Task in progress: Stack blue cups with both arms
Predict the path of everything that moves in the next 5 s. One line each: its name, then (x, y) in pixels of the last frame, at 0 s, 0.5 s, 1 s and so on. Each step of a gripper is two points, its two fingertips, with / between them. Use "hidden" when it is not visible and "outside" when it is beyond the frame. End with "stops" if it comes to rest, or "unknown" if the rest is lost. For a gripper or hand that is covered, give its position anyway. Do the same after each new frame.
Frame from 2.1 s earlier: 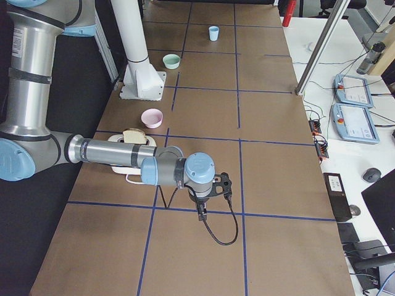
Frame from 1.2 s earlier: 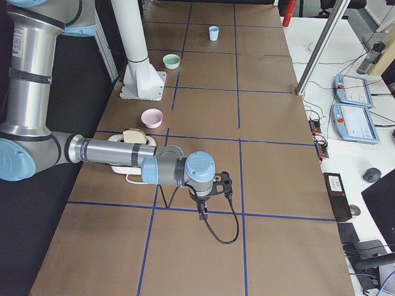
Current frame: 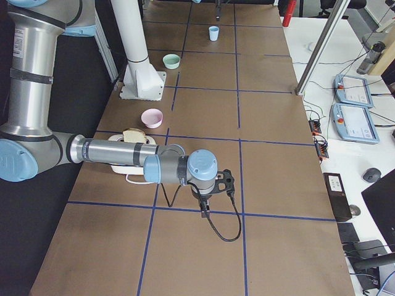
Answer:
light blue cup: (214, 33) (213, 34) (213, 34) (215, 36) (221, 39) (218, 58) (213, 76) (212, 83) stops
robot's left gripper: (219, 16)/(217, 21) (214, 26)/(213, 31) (212, 30)/(212, 33) (212, 32)/(212, 32) (220, 35)/(220, 35) (216, 54)/(216, 54) (212, 74)/(212, 74) (210, 81)/(210, 81) (211, 73)/(212, 80) (219, 49)/(218, 56) (228, 16)/(225, 22)
robot's right gripper: (201, 190)/(204, 211) (201, 190)/(204, 212) (200, 190)/(204, 212) (200, 190)/(204, 212) (200, 190)/(204, 212) (201, 190)/(204, 211) (200, 190)/(204, 212) (200, 190)/(204, 212) (201, 189)/(204, 211) (201, 186)/(205, 207) (203, 181)/(207, 202)

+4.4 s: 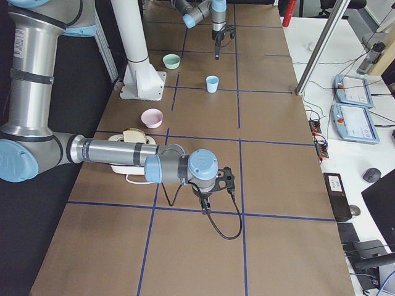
light blue cup: hidden hidden (204, 169) (204, 169) (204, 169) (205, 166) (209, 157) (213, 147) (214, 117) (214, 83) (213, 73)
robot's left gripper: (217, 54)/(216, 62) (228, 22)/(224, 28) outside/(218, 1) outside stops
robot's right gripper: (201, 187)/(205, 208) (202, 182)/(206, 203) (208, 176)/(211, 197) (211, 164)/(212, 184) (208, 163)/(208, 180) (202, 169)/(204, 185) (205, 171)/(205, 179) (211, 156)/(211, 157) (221, 114)/(221, 115) (214, 79)/(214, 79) (209, 74)/(209, 74)

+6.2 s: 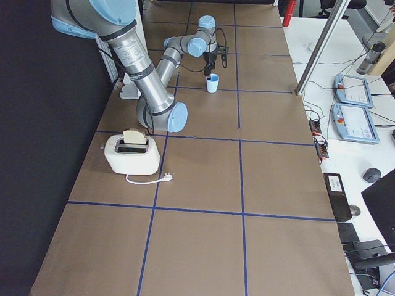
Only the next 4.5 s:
robot's right gripper: (213, 70)/(209, 80) (228, 92)/(228, 103) (230, 140)/(235, 156) (204, 179)/(210, 200) (195, 186)/(199, 207) (195, 186)/(199, 207) (194, 186)/(198, 207) stops

